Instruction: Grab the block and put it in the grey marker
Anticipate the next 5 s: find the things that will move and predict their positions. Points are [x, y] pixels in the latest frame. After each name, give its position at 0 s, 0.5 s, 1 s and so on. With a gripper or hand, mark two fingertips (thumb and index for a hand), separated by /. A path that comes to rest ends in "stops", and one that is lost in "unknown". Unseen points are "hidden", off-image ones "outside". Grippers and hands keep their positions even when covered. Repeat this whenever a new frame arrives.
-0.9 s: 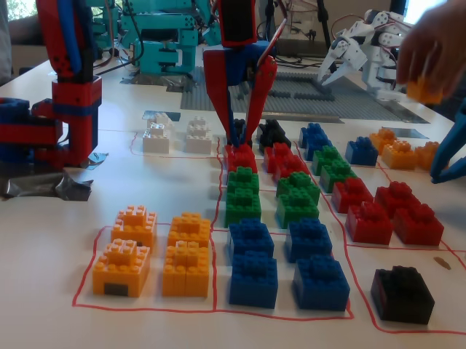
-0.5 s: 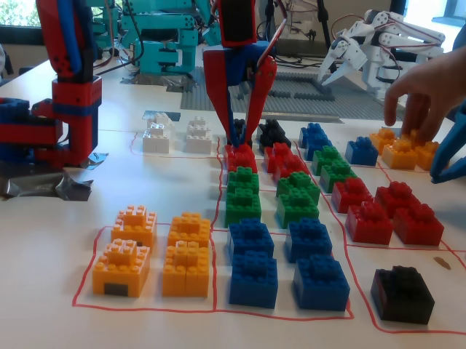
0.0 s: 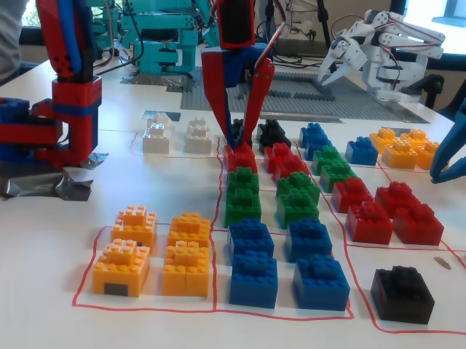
green block: [242, 208] [242, 208] [242, 208] [242, 208] [242, 208] [242, 208] [237, 208] [230, 203] [242, 138] [230, 69] [196, 68]
green block: hidden hidden hidden hidden [451, 52] [363, 163] [363, 166] [361, 166] [361, 166] [361, 166] hidden
green block: hidden hidden hidden hidden hidden [392, 143] [384, 149] [381, 174] [381, 180] [381, 180] hidden
left gripper: [233, 149]/[240, 148] [226, 146]/[234, 145] [201, 155]/[244, 159] [188, 169]/[253, 176] [197, 190]/[261, 197] [213, 201]/[274, 209] [216, 203]/[258, 209] [209, 194]/[251, 202] [219, 133]/[261, 134] [210, 68]/[237, 62] [181, 69]/[198, 62]
human hand: outside outside outside outside outside [380, 167]/[355, 146] [388, 161]/[361, 151] [384, 173]/[366, 162] outside outside outside

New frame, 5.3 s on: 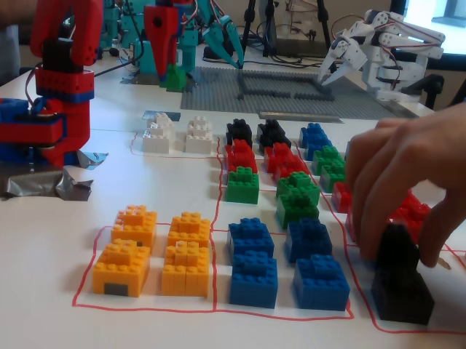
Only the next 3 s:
green block: [173, 78] [164, 98] [157, 110] stops
black block: [395, 248] [382, 250] stops
left gripper: [162, 79]/[175, 72] [154, 100]/[166, 91] [149, 101]/[160, 95] [155, 82]/[162, 77] [195, 56]/[200, 55] [239, 62]/[245, 60] [262, 89]/[268, 86]
human hand: [428, 262]/[370, 257] [465, 276]/[453, 244] [463, 285]/[435, 294] outside outside outside outside

